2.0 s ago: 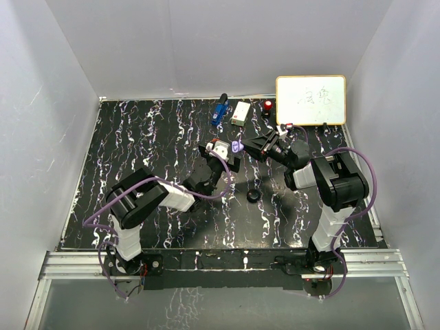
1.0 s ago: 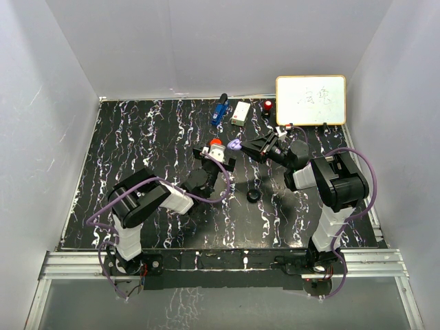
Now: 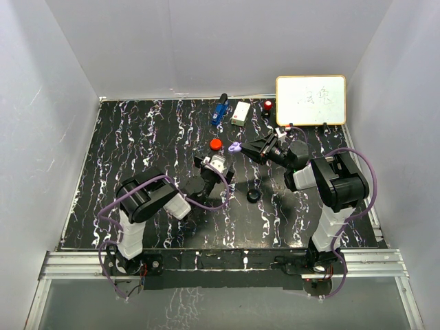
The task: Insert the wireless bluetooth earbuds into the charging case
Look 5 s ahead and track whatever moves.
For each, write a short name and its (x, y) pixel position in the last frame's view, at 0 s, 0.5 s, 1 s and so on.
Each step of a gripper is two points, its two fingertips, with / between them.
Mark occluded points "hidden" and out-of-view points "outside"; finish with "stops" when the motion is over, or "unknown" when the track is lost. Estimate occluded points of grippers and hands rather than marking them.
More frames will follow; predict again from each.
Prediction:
robot's left gripper: (213, 152)/(233, 162) (220, 148)/(240, 160) (217, 142)/(237, 154) (216, 140)/(236, 151) (212, 138)/(232, 149) (190, 144)/(213, 150) (187, 149)/(210, 150) (189, 160)/(210, 160) (189, 161)/(210, 161) (201, 164)/(220, 167) (223, 179)/(241, 184)
robot's right gripper: (241, 146)/(240, 148) (241, 146)/(240, 148) (241, 148)/(241, 150) (241, 150)/(241, 151) (241, 151)/(241, 153) (240, 151)/(240, 152) (239, 145)/(239, 147) (239, 147)/(240, 149) (239, 141)/(246, 152) (248, 146)/(251, 156) (262, 139)/(274, 146)

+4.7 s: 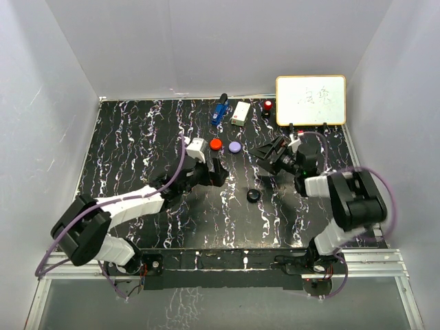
black charging case: (253, 196) (253, 196) (253, 196) (253, 196) (253, 196) (253, 196) (251, 194) (243, 180) (243, 169) (245, 165) (245, 164)
robot's left gripper: (211, 169)/(229, 173) (235, 184)/(253, 193) (238, 187)/(253, 203) (245, 192)/(256, 209) (251, 194)/(258, 205) (251, 191)/(259, 204) (252, 191)/(258, 199) (238, 171)/(244, 178) (241, 167)/(248, 174) (243, 162)/(250, 169) (244, 161)/(251, 168)
robot's right gripper: (251, 151)/(257, 161) (264, 145)/(278, 153) (268, 148)/(283, 156) (271, 148)/(286, 156) (272, 147)/(286, 156) (272, 148)/(286, 156) (272, 149)/(285, 157) (266, 155)/(276, 161) (255, 163)/(262, 167) (249, 164)/(254, 167) (249, 163)/(252, 165)

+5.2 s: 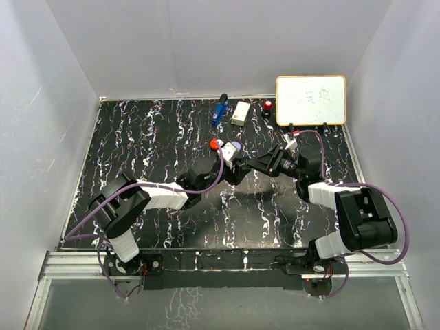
robot's left gripper: (244, 161)/(251, 168) (244, 162)/(251, 169) (240, 161)/(250, 170) (222, 157)/(236, 165) (224, 159)/(238, 166) (225, 159)/(239, 166) (228, 158)/(241, 165) (229, 162)/(242, 169) (199, 159)/(215, 161) (186, 177)/(199, 177) (187, 181)/(197, 182)

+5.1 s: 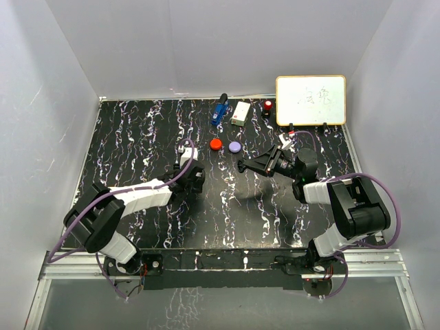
robot's left gripper: (188, 183)/(198, 183) (191, 188)/(202, 188) (192, 189)/(203, 189) (193, 190)/(204, 189) (198, 193)/(209, 192) (196, 195)/(207, 194) (190, 186)/(201, 186) (190, 188)/(200, 189) (192, 188)/(200, 189) (196, 189)/(199, 189) (197, 189)/(199, 189)

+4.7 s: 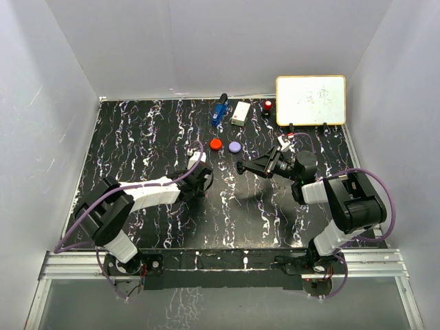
black earbud: hidden hidden (217, 162) (230, 162) (238, 161) stops
robot's left gripper: (197, 189)/(199, 189) (197, 186)/(200, 186) (217, 159)/(219, 159) (231, 158)/(233, 160) (237, 159)/(238, 161) stops

